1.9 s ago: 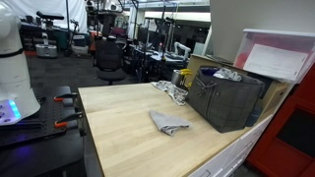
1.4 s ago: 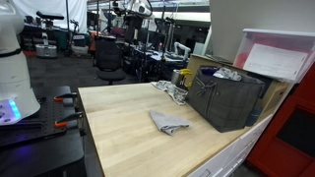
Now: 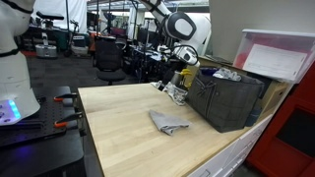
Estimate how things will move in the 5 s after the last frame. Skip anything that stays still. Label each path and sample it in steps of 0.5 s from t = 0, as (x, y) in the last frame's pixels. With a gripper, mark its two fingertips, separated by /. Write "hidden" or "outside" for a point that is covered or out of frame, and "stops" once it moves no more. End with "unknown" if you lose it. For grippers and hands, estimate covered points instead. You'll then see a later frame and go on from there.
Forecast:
gray cloth: (168, 122) (168, 122) (168, 122) (168, 122) (168, 122) (168, 122) (168, 122) (169, 121) (166, 119) (159, 113) (154, 106)
gripper: (161, 90)/(163, 86) (161, 93)/(164, 89) (164, 108)/(169, 103) (173, 120)/(177, 114) (182, 124)/(187, 118) (185, 128)/(189, 124) (192, 122)/(193, 121) (189, 113)/(189, 113) (171, 101)/(171, 101) (146, 93)/(146, 93) (134, 87)/(135, 87)

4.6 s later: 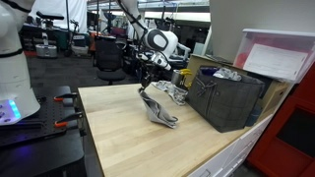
gray cloth: (157, 112) (153, 105) (149, 99) (144, 92) (139, 91) (134, 90) (125, 98) (120, 106) (120, 108) stops
gripper: (141, 92)/(141, 92) (136, 85)/(136, 85) (148, 72)/(149, 72) (153, 59)/(153, 59) (150, 44)/(150, 44) (143, 47)/(143, 47) (125, 61)/(126, 61) (112, 63)/(111, 63) (125, 73)/(122, 72) (139, 94)/(139, 91) (145, 110)/(148, 105)

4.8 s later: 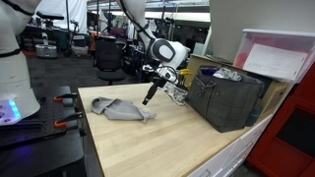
gray cloth: (121, 110) (121, 110) (121, 110) (121, 110) (121, 110) (121, 110) (121, 110) (121, 110) (122, 110) (132, 118) (137, 121)
gripper: (144, 104)/(146, 100) (148, 117)/(151, 113) (144, 120)/(146, 119) (139, 118)/(142, 117) (143, 121)/(150, 119) (142, 113)/(150, 112) (142, 119)/(149, 117) (147, 120)/(149, 119) (146, 117)/(146, 117) (155, 121)/(156, 121) (165, 119)/(165, 119)

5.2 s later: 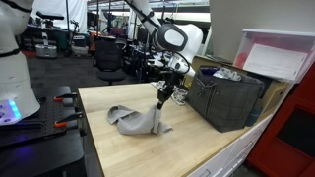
gray cloth: (138, 121) (134, 107) (127, 93) (120, 83) (124, 86) (132, 94) (141, 101) (148, 107) stops
gripper: (159, 108)/(159, 108) (141, 77)/(141, 77) (126, 57)/(126, 57) (121, 42)/(121, 42) (138, 61)/(138, 61) (167, 89)/(167, 89) (185, 98)/(186, 95) (158, 92)/(164, 89) (145, 86)/(151, 84) (135, 88)/(140, 85) (132, 94)/(136, 92)

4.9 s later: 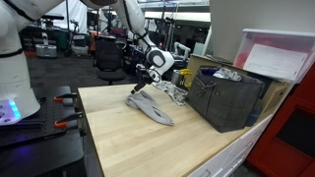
gripper: (132, 93)/(136, 91) (134, 94)/(137, 91) (134, 94)/(137, 92) (136, 99)/(138, 96) (135, 98)/(137, 97) (133, 92)/(136, 93) (128, 89)/(131, 92) (126, 93)/(128, 95) (131, 95)/(131, 95) (141, 104)/(141, 104) (147, 113)/(148, 113)

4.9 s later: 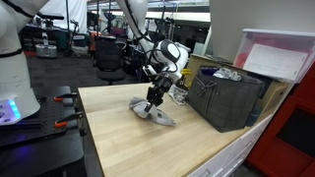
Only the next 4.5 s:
gray cloth: (149, 111) (148, 117) (147, 123) (147, 128) stops
gripper: (147, 112)/(147, 112) (145, 119)/(145, 120) (137, 119)/(144, 126) (139, 103)/(153, 113) (136, 99)/(148, 105) (130, 105)/(141, 106) (124, 109)/(133, 104) (118, 113)/(125, 103) (116, 114)/(122, 103) (122, 117)/(127, 106)

